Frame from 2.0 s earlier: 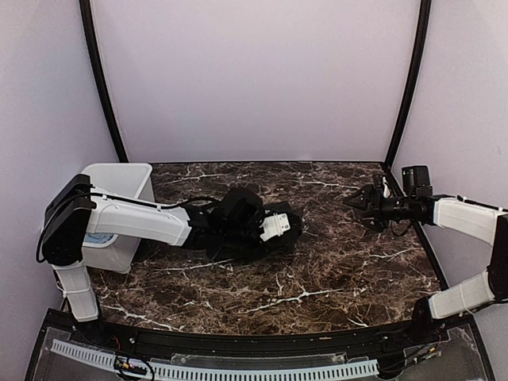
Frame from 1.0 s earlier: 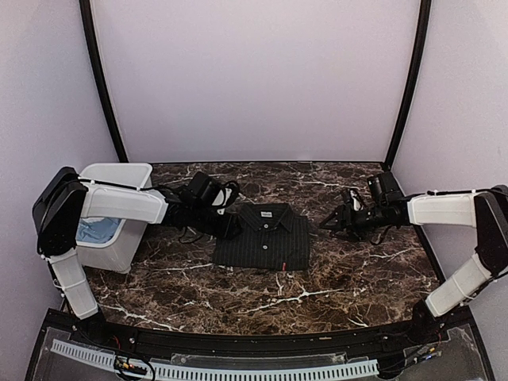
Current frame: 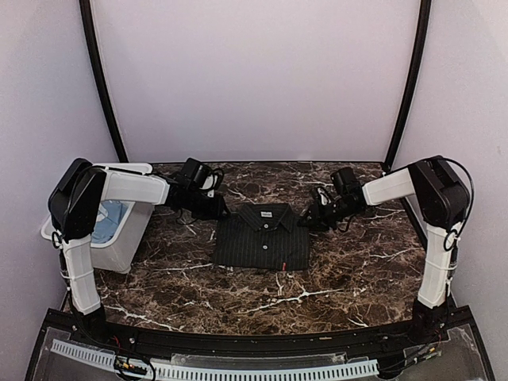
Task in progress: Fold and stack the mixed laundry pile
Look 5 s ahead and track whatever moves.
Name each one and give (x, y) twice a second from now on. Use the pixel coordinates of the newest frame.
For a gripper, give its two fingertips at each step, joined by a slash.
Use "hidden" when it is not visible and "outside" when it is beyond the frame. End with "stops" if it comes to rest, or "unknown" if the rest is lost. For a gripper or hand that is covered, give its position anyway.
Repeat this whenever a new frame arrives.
dark pinstriped collared shirt: (262, 238) (263, 237) (263, 237) (264, 233) (260, 232) (260, 232) (259, 229) (306, 206) (333, 197) stops
left gripper: (228, 217)/(230, 214) (220, 214)/(222, 212) (225, 214)/(227, 212) (220, 215)/(222, 213) (216, 214)/(218, 212) (207, 173)/(208, 166) (208, 177)/(209, 170) (207, 178)/(208, 171) (203, 179)/(205, 173) (200, 177)/(201, 170) (197, 176)/(199, 169)
right gripper: (298, 221)/(300, 225) (298, 218)/(300, 221) (298, 217)/(300, 221) (299, 213)/(301, 216) (291, 208)/(294, 212) (263, 213)/(270, 221) (241, 229)/(249, 241) (291, 204)/(296, 216) (322, 188)/(326, 200) (315, 173)/(320, 184) (288, 184)/(292, 197)

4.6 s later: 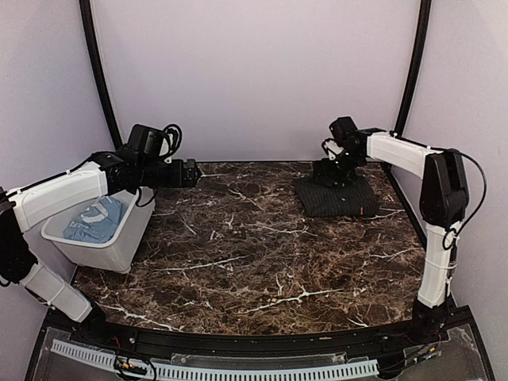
dark pinstriped collared shirt: (336, 195) (337, 195) (346, 191) (358, 186) (366, 183) stops
light blue printed T-shirt: (97, 222) (97, 222) (97, 222) (97, 222) (97, 222) (97, 222) (99, 216) (101, 210) (138, 159) (223, 171) (277, 247)
left gripper: (198, 177)/(200, 170) (197, 175)/(198, 168) (196, 175)/(198, 168) (196, 175)/(198, 169) (174, 172)/(174, 164) (108, 163)/(103, 150) (104, 172)/(103, 161) (101, 180)/(103, 173) (129, 136)/(131, 131) (188, 111)/(188, 108) (229, 196)/(231, 192)
right gripper: (313, 168)/(318, 180) (279, 189)/(282, 204) (283, 190)/(285, 205) (301, 182)/(303, 197) (309, 170)/(310, 183) (294, 151)/(296, 158) (296, 156)/(298, 163) (297, 161)/(301, 168) (299, 161)/(303, 168) (309, 164)/(314, 171) (309, 201)/(323, 208)

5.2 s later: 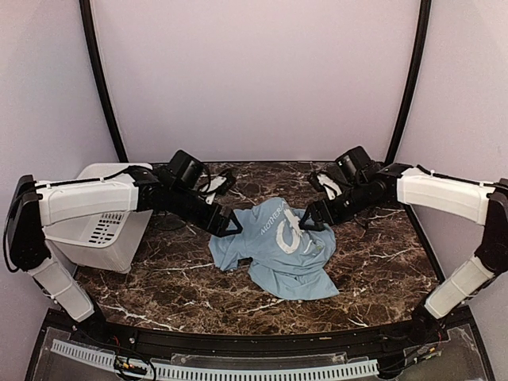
light blue printed T-shirt: (277, 248) (278, 248) (283, 250) (288, 254) (286, 255) (283, 254) (283, 251) (276, 243) (249, 238) (240, 237) (240, 237)
left gripper: (239, 233)/(242, 229) (230, 253)/(235, 249) (242, 241)/(247, 238) (264, 221)/(268, 217) (263, 216)/(266, 211) (235, 210)/(235, 203) (242, 211)/(242, 206) (231, 169)/(231, 164) (200, 165)/(200, 161) (190, 169)/(190, 165) (190, 169)/(190, 165)
right gripper: (299, 225)/(320, 230) (291, 240)/(313, 246) (283, 239)/(306, 250) (269, 237)/(292, 249) (274, 227)/(279, 232) (266, 211)/(268, 216) (258, 198)/(259, 204) (262, 211)/(275, 223) (290, 227)/(300, 238) (288, 222)/(294, 232) (274, 227)/(279, 233)

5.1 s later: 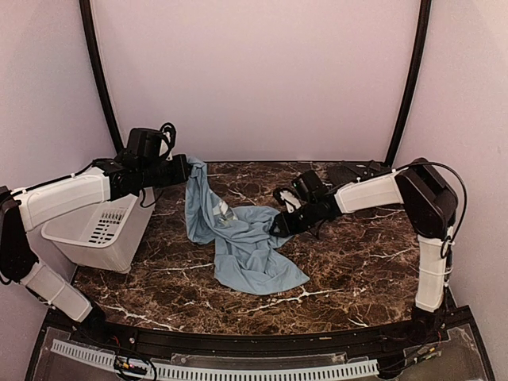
light blue printed T-shirt: (240, 237) (253, 212) (259, 180) (255, 224) (252, 238) (249, 251) (256, 246) (257, 234) (256, 234) (254, 233) (254, 229)
left gripper: (190, 169)/(190, 165) (186, 145)/(186, 141) (178, 127)/(178, 123) (178, 187)/(181, 183) (182, 213)/(185, 209) (185, 236)/(189, 233) (189, 224)/(193, 221) (185, 222)/(189, 220) (186, 222)/(190, 219) (187, 218)/(191, 216) (188, 212)/(192, 209)
right gripper: (270, 229)/(275, 235) (312, 147)/(312, 151) (351, 128)/(351, 131) (339, 216)/(339, 221) (323, 242)/(322, 250) (307, 266)/(305, 277) (314, 234)/(316, 238) (315, 208)/(320, 212) (312, 249)/(322, 254) (312, 253)/(318, 257) (324, 238)/(328, 242)

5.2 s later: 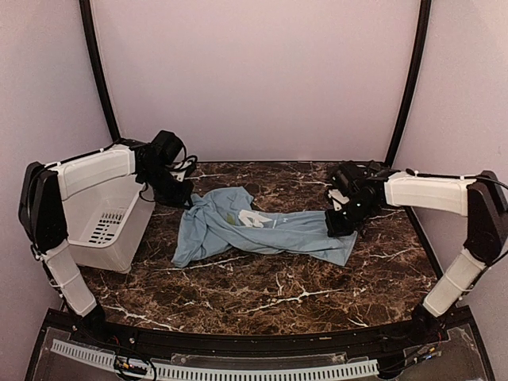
light blue printed T-shirt: (253, 228) (252, 227) (252, 227) (251, 226) (256, 225) (260, 223) (261, 217) stops
left gripper: (188, 209)/(192, 206) (190, 210)/(194, 208) (191, 211)/(195, 209) (193, 213)/(197, 210) (194, 208)/(198, 206) (195, 204)/(199, 201) (195, 198)/(199, 195) stops
right gripper: (329, 232)/(332, 236) (324, 235)/(330, 240) (320, 239)/(327, 243) (316, 242)/(325, 247) (317, 215)/(323, 220) (317, 192)/(321, 196) (315, 193)/(324, 199) (303, 209)/(315, 214) (305, 214)/(315, 220) (305, 215)/(313, 222) (302, 213)/(310, 222)

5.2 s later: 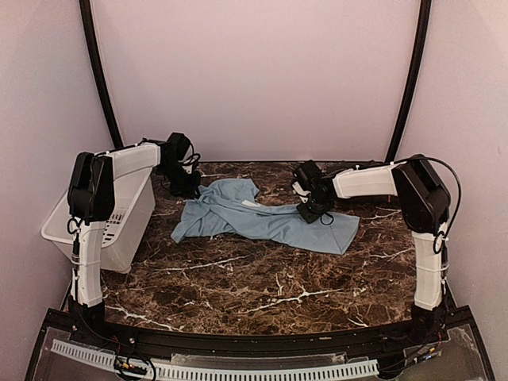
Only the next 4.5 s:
light blue printed T-shirt: (261, 217) (264, 217) (259, 231) (260, 233) (260, 234) (262, 226) (263, 225) (263, 225) (261, 227) (260, 229)
left gripper: (195, 198)/(199, 195) (192, 201)/(196, 198) (212, 253)/(217, 249) (199, 251)/(204, 248) (182, 244)/(187, 241) (183, 218)/(187, 215) (195, 259)/(201, 256) (202, 269)/(208, 266) (190, 278)/(195, 276) (183, 280)/(189, 277)
right gripper: (300, 213)/(309, 222) (318, 200)/(323, 209) (338, 208)/(343, 215) (346, 209)/(350, 216) (353, 209)/(357, 217) stops

